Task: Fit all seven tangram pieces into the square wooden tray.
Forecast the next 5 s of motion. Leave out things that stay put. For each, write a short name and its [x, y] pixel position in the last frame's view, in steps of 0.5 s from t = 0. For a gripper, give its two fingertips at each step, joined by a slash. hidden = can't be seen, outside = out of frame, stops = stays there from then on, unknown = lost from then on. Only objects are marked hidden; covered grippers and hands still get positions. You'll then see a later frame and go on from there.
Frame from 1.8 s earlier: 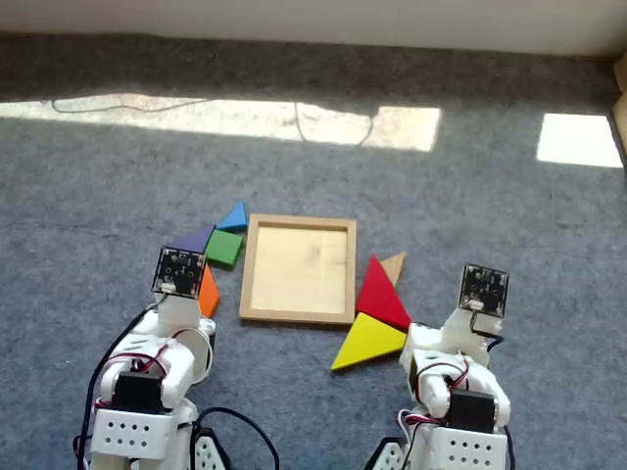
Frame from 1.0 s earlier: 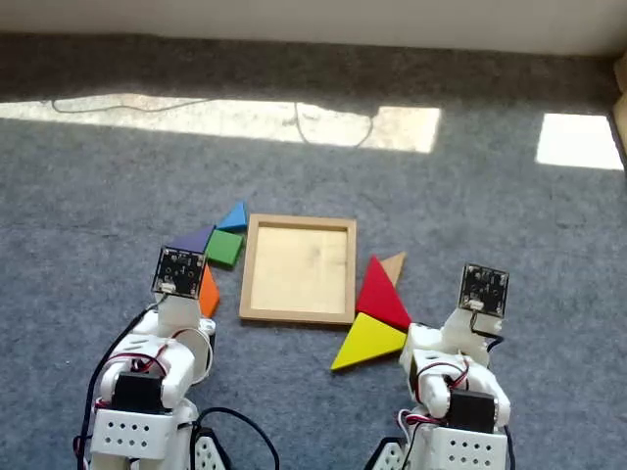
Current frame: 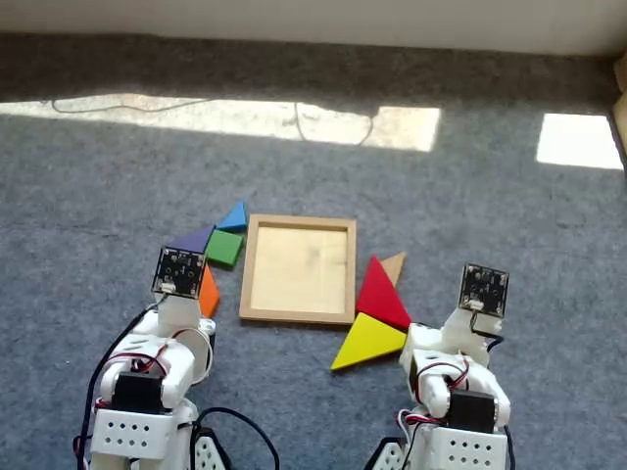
right gripper: [438, 343]/[452, 346] [439, 343]/[452, 346] [457, 329]/[471, 332] [438, 299]/[451, 301] [400, 283]/[418, 281] [372, 281]/[397, 274] [365, 299]/[405, 284] [360, 308]/[401, 288] [364, 302]/[404, 285] [359, 312]/[399, 291] [362, 313]/[401, 292]

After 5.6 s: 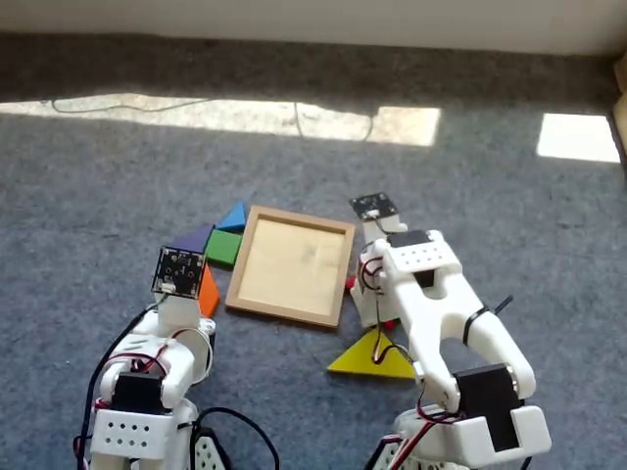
square wooden tray: [291, 265] [291, 265] [291, 265] [288, 263] [284, 261] [277, 258] stops
large red triangle: [380, 293] [381, 293] [379, 292] [377, 290] [375, 287] [370, 283] [370, 283] [371, 282] [377, 278] [344, 259] [309, 255]
green square: [223, 248] [223, 248] [223, 248] [221, 246] [217, 244] [211, 243] stops
purple triangle: [193, 244] [193, 244] [193, 244] [191, 243] [186, 243] [179, 242] stops
right gripper: [370, 309]/[408, 292] [364, 299]/[404, 285] [360, 296]/[400, 282] [356, 293]/[393, 281] [353, 289]/[388, 278] [348, 278]/[382, 272] [350, 280]/[380, 272] [351, 279]/[381, 271] [356, 275]/[387, 267] [324, 256]/[354, 248] [288, 249]/[318, 247]

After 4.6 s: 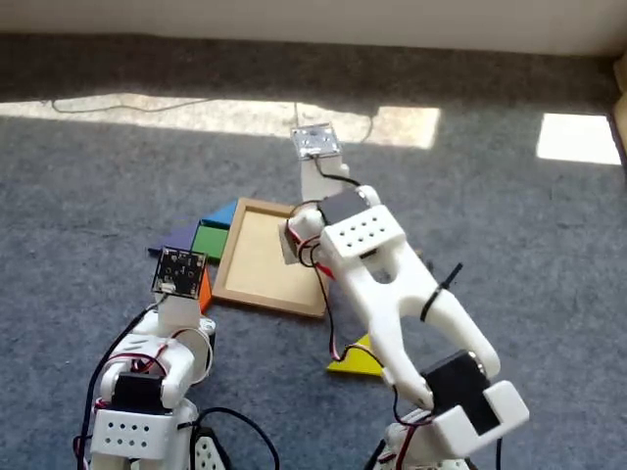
square wooden tray: [277, 258] [277, 258] [277, 258] [277, 258] [277, 258] [283, 258] [304, 259] [322, 260] stops
large red triangle: [336, 255] [302, 256] [305, 260] [304, 261] [307, 264] [315, 264] [336, 261] [354, 258] stops
right gripper: [315, 252]/[346, 243] [281, 248]/[312, 248] [284, 252]/[315, 253] [280, 247]/[312, 243] [285, 266]/[314, 255] [295, 276]/[322, 262] [318, 276]/[345, 259] [351, 283]/[375, 263] [371, 312]/[391, 289] [360, 368]/[378, 339] [359, 370]/[375, 342]

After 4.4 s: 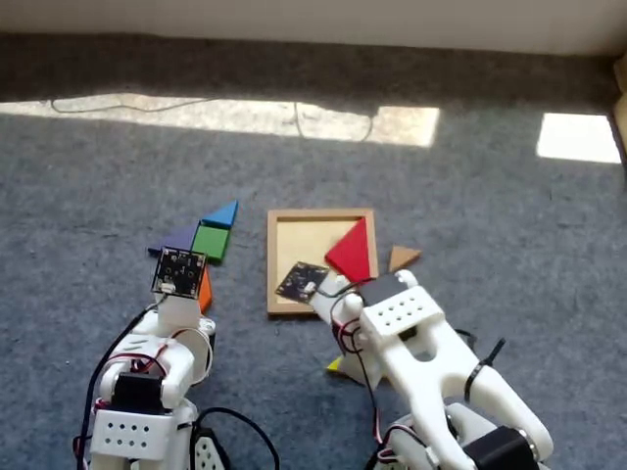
large yellow triangle: [374, 357] [373, 360] [371, 362] [369, 364] [353, 331] [337, 298] [321, 264] [322, 278] [323, 289] stops
right gripper: [361, 367]/[378, 339] [359, 369]/[376, 341] [358, 372]/[373, 344] [357, 374]/[370, 347] [343, 342]/[356, 315] [329, 311]/[342, 283] [315, 279]/[328, 252] [317, 291]/[330, 261] [327, 288]/[343, 260] [371, 247]/[394, 238] [382, 243]/[408, 250]

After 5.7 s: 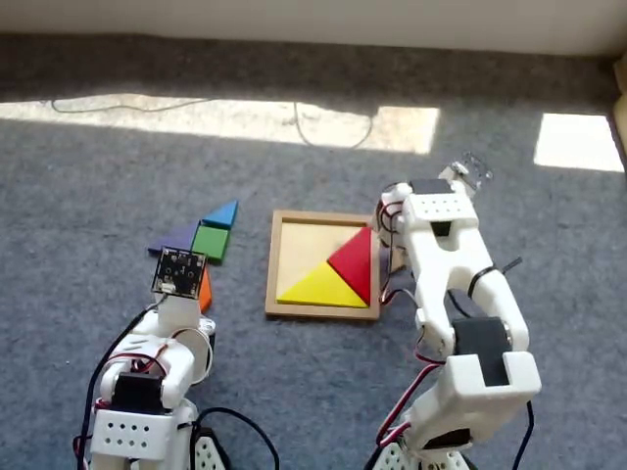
right gripper: [395, 244]/[416, 259] [391, 249]/[411, 265] [392, 249]/[410, 263] [394, 248]/[409, 261] [378, 243]/[394, 248] [362, 237]/[380, 235] [349, 231]/[366, 222] [346, 230]/[358, 214] [344, 243]/[355, 226] [339, 239]/[353, 221] [338, 237]/[355, 218]

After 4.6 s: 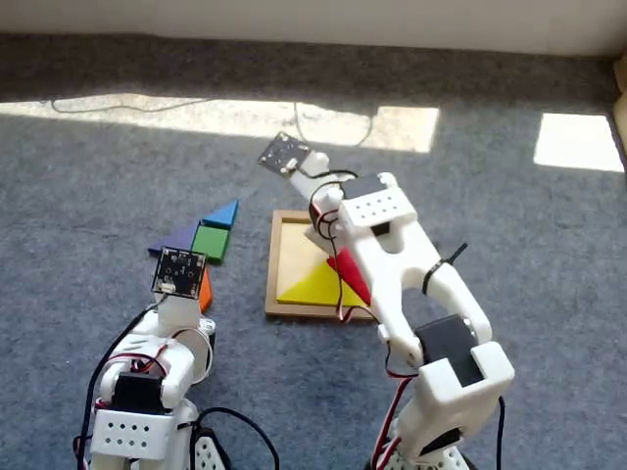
left gripper: [176, 328]/[190, 330] [176, 328]/[190, 330] [176, 328]/[190, 330] [176, 328]/[190, 330] [176, 328]/[190, 330] [176, 328]/[190, 330] [177, 328]/[191, 330] [161, 316]/[175, 319] [150, 293]/[164, 297] [166, 275]/[180, 277] [181, 248]/[195, 253]
right gripper: [335, 237]/[351, 218] [339, 236]/[356, 218] [345, 237]/[364, 220] [377, 258]/[394, 243] [417, 308]/[433, 306] [422, 324]/[436, 323] [425, 331]/[438, 331] stops

